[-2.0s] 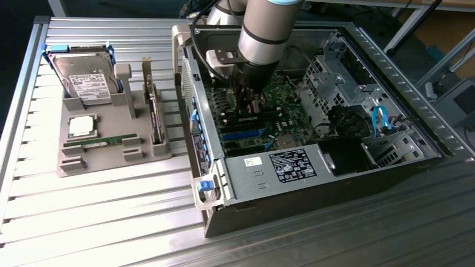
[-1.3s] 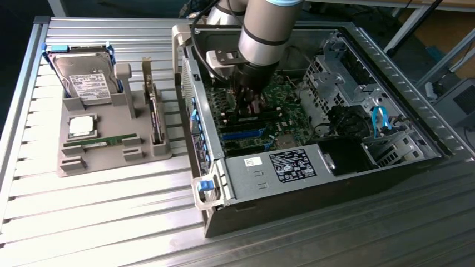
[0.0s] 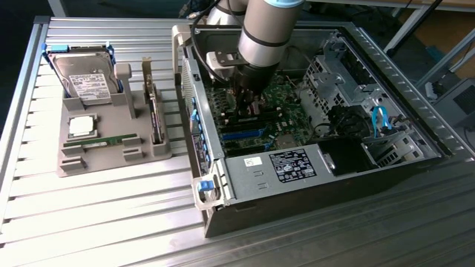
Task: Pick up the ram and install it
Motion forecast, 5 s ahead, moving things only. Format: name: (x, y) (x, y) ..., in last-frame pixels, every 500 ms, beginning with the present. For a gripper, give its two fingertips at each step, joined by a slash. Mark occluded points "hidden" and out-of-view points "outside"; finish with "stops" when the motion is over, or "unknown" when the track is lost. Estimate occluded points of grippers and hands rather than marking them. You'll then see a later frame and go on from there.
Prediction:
black robot gripper: (238, 119)/(237, 116) (239, 118)/(238, 115) (240, 116)/(239, 113) (241, 113)/(240, 110) (243, 108)/(242, 105) (244, 105)/(243, 102) (246, 101)/(245, 98) (247, 98)/(246, 95) (249, 94)/(248, 91) (251, 89)/(251, 86) (254, 84)/(253, 81)

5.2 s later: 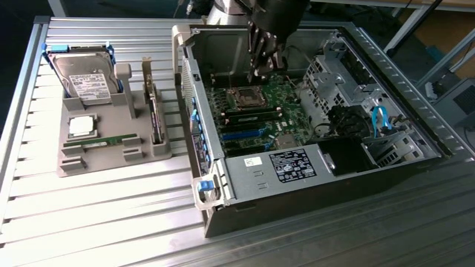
black robot gripper: (255, 82)/(254, 79) (257, 77)/(256, 74) (258, 74)/(258, 71) (260, 72)/(259, 69) (260, 71)/(260, 68) (267, 71)/(266, 68) (274, 70)/(273, 67) (280, 70)/(279, 67) stops

